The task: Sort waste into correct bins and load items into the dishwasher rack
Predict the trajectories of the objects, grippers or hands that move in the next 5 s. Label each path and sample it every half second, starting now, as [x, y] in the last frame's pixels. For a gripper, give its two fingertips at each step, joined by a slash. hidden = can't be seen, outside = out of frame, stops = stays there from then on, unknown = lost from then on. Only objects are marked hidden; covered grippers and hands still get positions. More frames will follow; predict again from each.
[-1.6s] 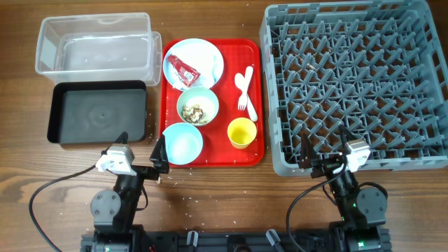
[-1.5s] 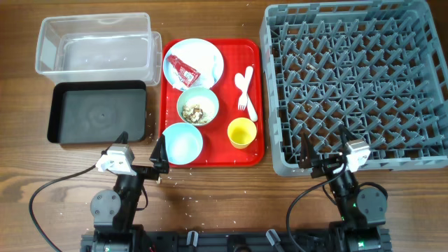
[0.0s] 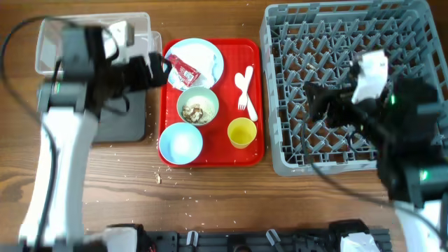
red wrapper: [183, 70] [183, 70] [184, 71] [161, 63] [122, 47] [110, 44] [117, 50] [121, 54] stops
white crumpled napkin: [194, 67] [194, 67] [194, 67] [170, 55] [130, 37] [117, 37] [123, 49] [126, 56] stops
green bowl: [197, 106] [197, 106] [197, 106] [197, 106] [197, 106] [197, 106] [197, 106] [197, 106] [198, 105] [200, 103] [173, 100]
rice and food scraps: [197, 110] [197, 110] [197, 110] [197, 110] [197, 110] [197, 110] [197, 110] [197, 110] [198, 109] [200, 107] [174, 110]
robot's left gripper: [136, 72]/[170, 66] [164, 58]/[194, 54] [176, 68]/[206, 65] [189, 69]/[189, 69] [130, 16]/[130, 16] [102, 46]/[124, 35] [116, 60]/[141, 46] [205, 96]/[226, 97] [215, 109]/[224, 110] [218, 104]/[218, 104] [163, 98]/[163, 98]
robot's right gripper: [306, 84]/[346, 74] [285, 86]/[318, 81] [285, 92]/[317, 87] stops

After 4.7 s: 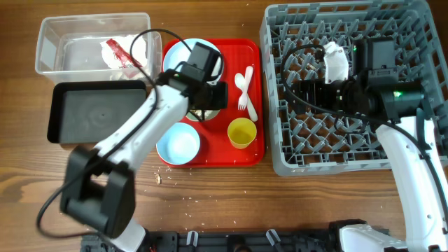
green bowl: [201, 102] [154, 99] [108, 96] [86, 95] [87, 95] [118, 88] [176, 98] [202, 108] stops
rice and food scraps: [201, 106] [155, 112] [110, 119] [88, 122] [86, 122] stops
yellow cup: [242, 133] [242, 133] [242, 133] [242, 133] [242, 133] [242, 133] [242, 133] [242, 133] [243, 132] [238, 105] [233, 87]
robot's left gripper: [221, 99]/[221, 99] [135, 101]/[135, 101] [105, 87]/[105, 87] [75, 84]/[75, 84] [75, 84]/[75, 84] [94, 77]/[94, 77] [209, 88]/[209, 88] [213, 109]/[227, 110] [224, 124]/[239, 128] [223, 103]/[223, 103] [226, 91]/[226, 91]
robot's right gripper: [285, 94]/[317, 89] [285, 94]/[317, 89] [285, 93]/[317, 88] [285, 92]/[317, 87] [285, 91]/[317, 86] [285, 89]/[317, 84] [285, 89]/[317, 84] [285, 90]/[317, 84] [285, 90]/[317, 85] [275, 88]/[302, 84] [234, 95]/[242, 84]

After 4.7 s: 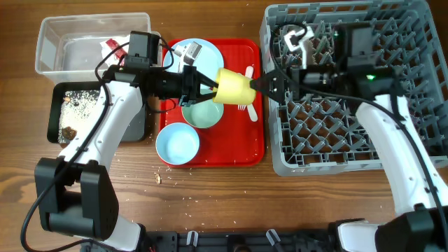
green bowl: [202, 109] [202, 109] [202, 109] [202, 109] [202, 109] [209, 105] [216, 102] hidden [299, 28] [287, 45] [285, 46]
yellow cup: [234, 87] [232, 86] [274, 90] [314, 142] [297, 147] stops
robot's left gripper: [225, 91]/[225, 91] [226, 91]/[226, 91] [201, 80]/[203, 76] [202, 89]/[207, 86] [200, 89]/[206, 86] [149, 92]/[162, 87] [123, 100]/[156, 89] stops
robot's right gripper: [252, 84]/[267, 76] [232, 93]/[238, 83] [273, 95]/[289, 93] [304, 139]/[329, 145] [293, 126]/[328, 133] [216, 95]/[236, 94] [227, 114]/[227, 114] [335, 6]/[335, 6] [314, 24]/[315, 24] [263, 53]/[287, 40] [191, 142]/[207, 139]

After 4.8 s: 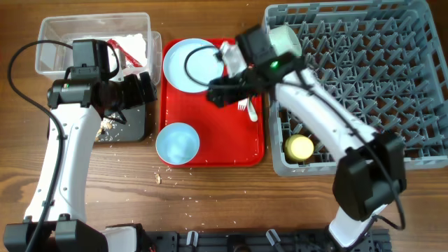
light blue plate: [193, 65] [193, 65] [193, 65] [193, 65] [193, 65] [193, 65] [193, 65] [192, 88] [220, 61] hidden hidden
light blue bowl: [178, 143] [178, 143] [262, 76] [313, 68] [303, 80] [290, 102] [290, 102] [290, 102] hidden [290, 102] [290, 102]
robot's right gripper: [207, 98]/[228, 91] [198, 140]/[207, 140] [291, 79]/[291, 80] [325, 61]/[325, 60] [294, 76]/[301, 69] [212, 75]/[246, 60] [211, 85]/[225, 87] [220, 85]/[222, 86] [237, 64]/[237, 64] [379, 10]/[379, 10] [339, 27]/[359, 19]

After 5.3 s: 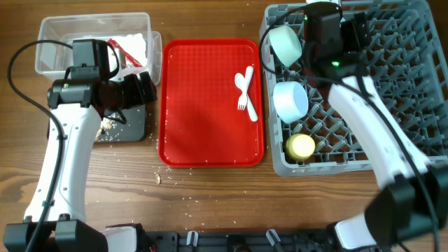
white plastic fork: [245, 88] [245, 88] [244, 90] [244, 93] [268, 99] [325, 109] [332, 112] [327, 115] stops
white plastic spoon: [246, 97] [246, 97] [242, 98] [238, 103] [243, 108] [250, 111] [253, 112] [255, 113] [249, 112] [238, 110] [226, 109]
robot's right gripper: [327, 28]/[363, 19] [223, 80]/[243, 82] [238, 88]/[255, 91] [234, 99]/[235, 99] [248, 98]/[249, 98] [342, 93]/[343, 93] [267, 78]/[277, 77] [239, 110]/[250, 110] [242, 103]/[256, 104] [241, 103]/[245, 103] [228, 100]/[237, 100]

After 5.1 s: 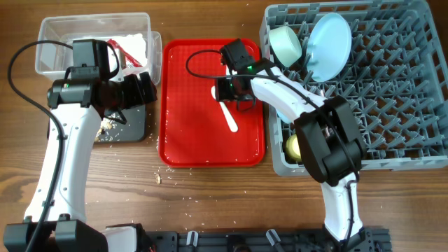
white plastic spoon: [224, 109] [225, 117] [224, 122] [273, 123] [334, 125] [318, 137] stops
robot's left gripper: [122, 100]/[155, 90] [122, 100]/[155, 90] [122, 100]/[155, 90] [122, 101]/[155, 90] [122, 100]/[155, 90] [122, 100]/[155, 90] [122, 100]/[155, 90] [122, 100]/[155, 90] [122, 100]/[155, 90] [116, 98]/[154, 100] [128, 132]/[163, 136]
robot's right gripper: [216, 93]/[232, 93] [211, 92]/[218, 92] [215, 108]/[223, 107] [240, 97]/[241, 96] [332, 97]/[343, 96] [326, 83]/[368, 87] [344, 101]/[392, 97] [316, 128]/[354, 122] [314, 130]/[350, 125] stops

